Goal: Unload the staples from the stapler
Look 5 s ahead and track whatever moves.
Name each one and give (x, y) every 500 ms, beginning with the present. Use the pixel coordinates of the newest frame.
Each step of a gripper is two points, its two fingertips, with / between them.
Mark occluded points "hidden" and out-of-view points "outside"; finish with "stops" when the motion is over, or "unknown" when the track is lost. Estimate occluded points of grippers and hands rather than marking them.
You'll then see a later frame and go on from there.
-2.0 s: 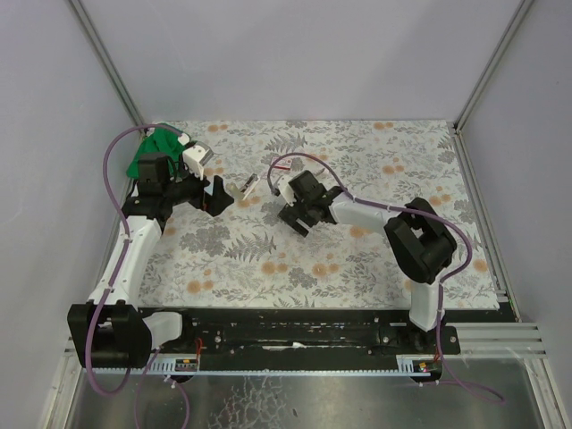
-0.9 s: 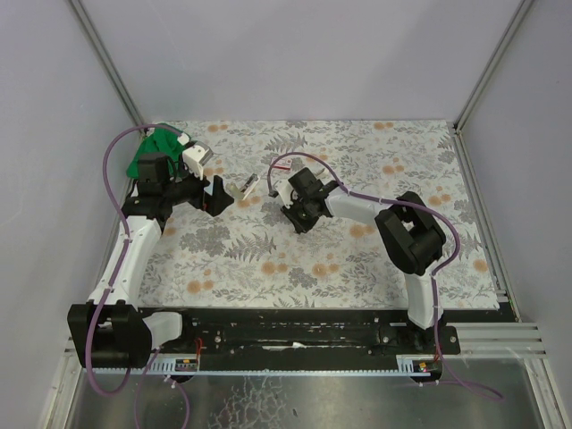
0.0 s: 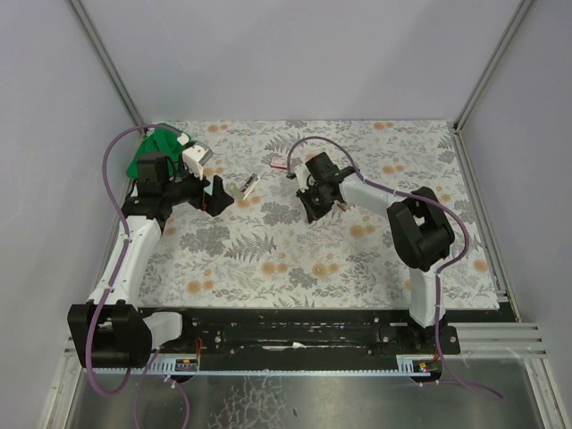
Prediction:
robot's left gripper: (214, 184)/(236, 199) (214, 184)/(236, 199) (214, 184)/(236, 199) (214, 184)/(236, 199) (214, 184)/(236, 200) (214, 184)/(236, 200) (231, 174)/(253, 191) (261, 117)/(286, 128) (259, 133)/(282, 147) (256, 136)/(274, 153) (259, 140)/(275, 159)
robot's right gripper: (309, 219)/(309, 219) (325, 199)/(325, 199) (342, 195)/(342, 195) (351, 190)/(351, 190) (352, 194)/(352, 194) (352, 195)/(352, 195) (342, 193)/(363, 180) (343, 177)/(368, 166) (348, 185)/(373, 173) stops

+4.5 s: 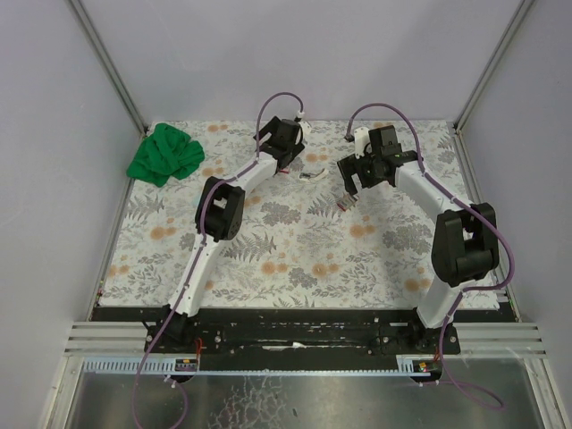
red and white staple box sleeve: (281, 167) (281, 173) (282, 178) (285, 182) (288, 185) (294, 198) (302, 216) (305, 224) stops
robot's left gripper: (256, 136)/(274, 153) (259, 140)/(275, 159) (255, 151)/(273, 170) (262, 153)/(279, 171) (266, 151)/(282, 171) (279, 166)/(293, 188) (287, 184)/(300, 208) (291, 190)/(306, 212) (274, 184)/(295, 203) (282, 222)/(301, 235) (284, 232)/(303, 242)
robot's right gripper: (346, 188)/(371, 176) (345, 187)/(370, 175) (345, 186)/(369, 174) (345, 185)/(369, 173) (344, 185)/(368, 173) (344, 184)/(368, 172) (349, 180)/(375, 172) (354, 182)/(378, 178) (347, 183)/(367, 181) (344, 183)/(362, 180) (343, 191)/(358, 189)

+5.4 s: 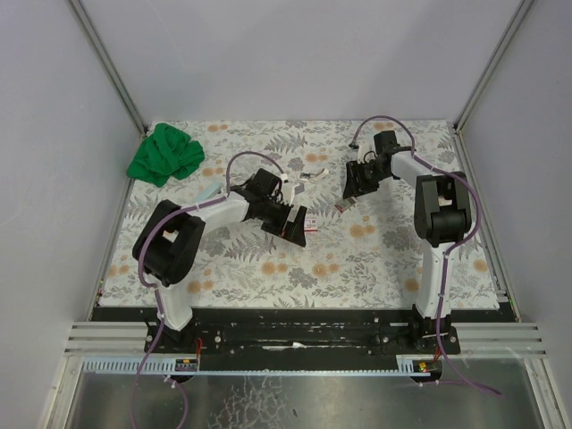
small inner tray of staples: (345, 205) (342, 207) (339, 209) (337, 211) (332, 218) (329, 219) (327, 221) stops
robot's left gripper: (287, 237)/(306, 245) (288, 238)/(307, 245) (286, 238)/(305, 243) (285, 236)/(304, 242) (286, 234)/(306, 239) (291, 229)/(310, 234) (294, 228)/(312, 232) stops
robot's right gripper: (343, 197)/(352, 196) (345, 205)/(351, 204) (345, 211)/(349, 210) (346, 212)/(349, 211) (341, 219)/(343, 218) (338, 220)/(341, 219) (336, 221)/(339, 220) stops

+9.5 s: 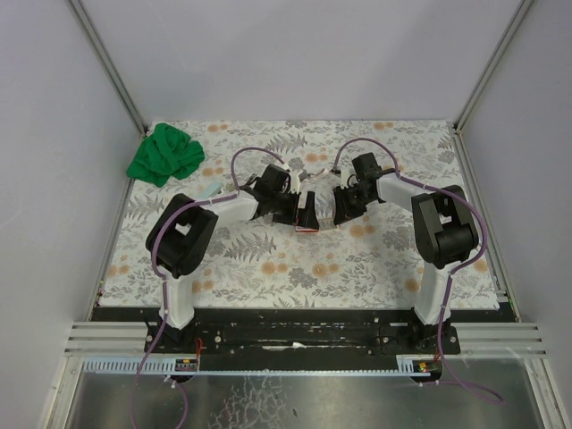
robot's left gripper: (298, 225)/(319, 229) (297, 227)/(318, 231) (296, 228)/(318, 230) (296, 228)/(318, 230) (296, 228)/(318, 230) (297, 228)/(319, 231) (300, 231)/(322, 233) (301, 233)/(323, 235) stops

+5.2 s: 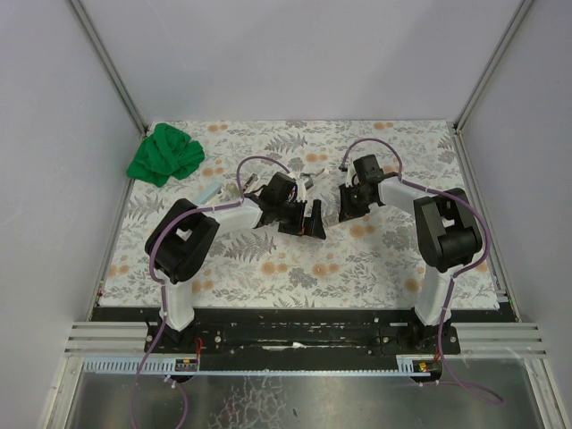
small inner tray of staples: (331, 221) (329, 221) (328, 221) (328, 221) (328, 221) (328, 221) (325, 222) (321, 225) (317, 227) stops
robot's left gripper: (304, 236)/(326, 239) (305, 235)/(326, 238) (298, 226)/(319, 229) (298, 226)/(319, 229) (301, 232)/(321, 234) stops
robot's right gripper: (339, 220)/(341, 219) (337, 221)/(338, 221) (337, 220)/(339, 220) (338, 220)/(339, 220) (338, 220)/(339, 220) (336, 220)/(337, 220) (333, 219)/(334, 219) (328, 222)/(329, 221) (323, 225)/(325, 224) (323, 228)/(329, 226) (328, 225)/(335, 223)

